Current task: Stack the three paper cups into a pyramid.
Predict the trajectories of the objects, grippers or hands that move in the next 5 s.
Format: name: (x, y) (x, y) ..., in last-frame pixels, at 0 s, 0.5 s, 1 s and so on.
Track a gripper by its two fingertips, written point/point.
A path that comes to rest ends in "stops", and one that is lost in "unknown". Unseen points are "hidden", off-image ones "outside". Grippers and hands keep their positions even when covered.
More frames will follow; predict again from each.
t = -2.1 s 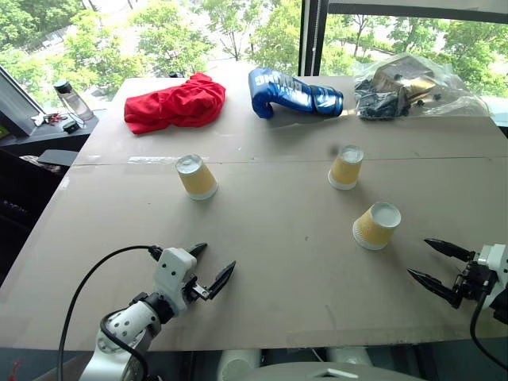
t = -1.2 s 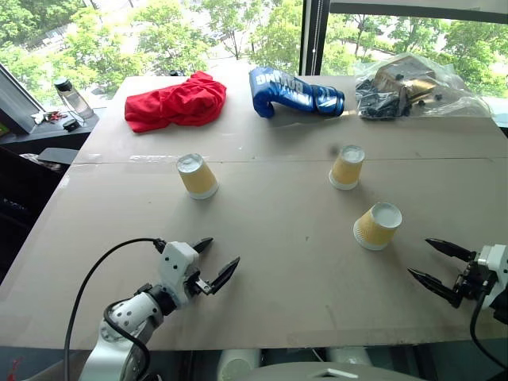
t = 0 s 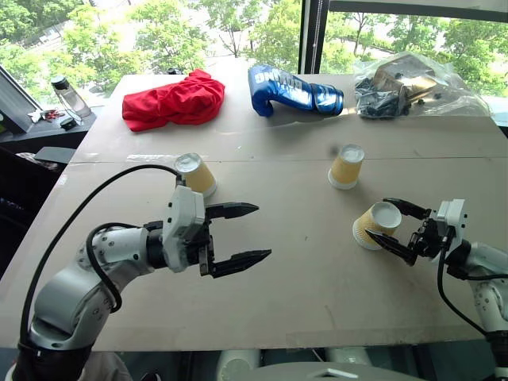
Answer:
yellow paper cup: (376, 226) (365, 216) (287, 187) (280, 184) (275, 185) (275, 185) (275, 185) (274, 185) (272, 185) (273, 184) (277, 184)
yellow paper cup: (346, 167) (344, 166) (345, 164) (345, 164) (340, 164) (338, 163) (329, 170) (309, 190) (305, 186) (307, 186) (310, 186)
yellow paper cup: (197, 177) (193, 176) (193, 173) (193, 173) (187, 175) (186, 175) (186, 175) (186, 175) (186, 175) (187, 174) (190, 173)
left gripper: (259, 207)/(271, 251) (265, 208)/(276, 256) (224, 190)/(242, 228) (206, 187)/(232, 213) (235, 161)/(256, 192) (235, 160)/(256, 190) (234, 164)/(255, 195) (225, 179)/(245, 209) (225, 178)/(246, 208) (199, 163)/(228, 186) (170, 160)/(206, 171)
right gripper: (383, 199)/(364, 229) (376, 194)/(356, 215) (295, 164)/(273, 185) (285, 152)/(267, 182) (353, 125)/(322, 145) (349, 144)/(321, 156) (341, 153)/(317, 163) (319, 171)/(296, 187) (312, 165)/(289, 184) (324, 158)/(303, 185) (353, 168)/(337, 203)

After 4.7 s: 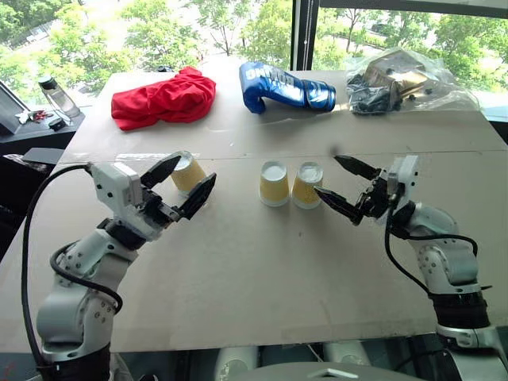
yellow paper cup: (188, 174) (192, 172) (196, 168) (200, 168) (199, 172) (198, 174) (215, 162) (269, 136) (299, 143) (301, 154) (302, 156)
left gripper: (181, 155)/(216, 172) (163, 164)/(200, 170) (166, 154)/(202, 160) (172, 150)/(208, 157) (175, 150)/(211, 157) (179, 152)/(210, 156) (202, 139)/(226, 145) (268, 106)/(287, 121) (306, 111)/(320, 131) (309, 124)/(322, 144) (310, 114)/(326, 140)
right gripper: (333, 156)/(313, 187) (366, 175)/(353, 214) (366, 173)/(352, 214) (364, 173)/(350, 214) (363, 171)/(348, 213) (363, 169)/(348, 211) (364, 169)/(350, 210) (371, 171)/(356, 212) (376, 174)/(360, 214) (379, 174)/(360, 210) (381, 171)/(360, 206)

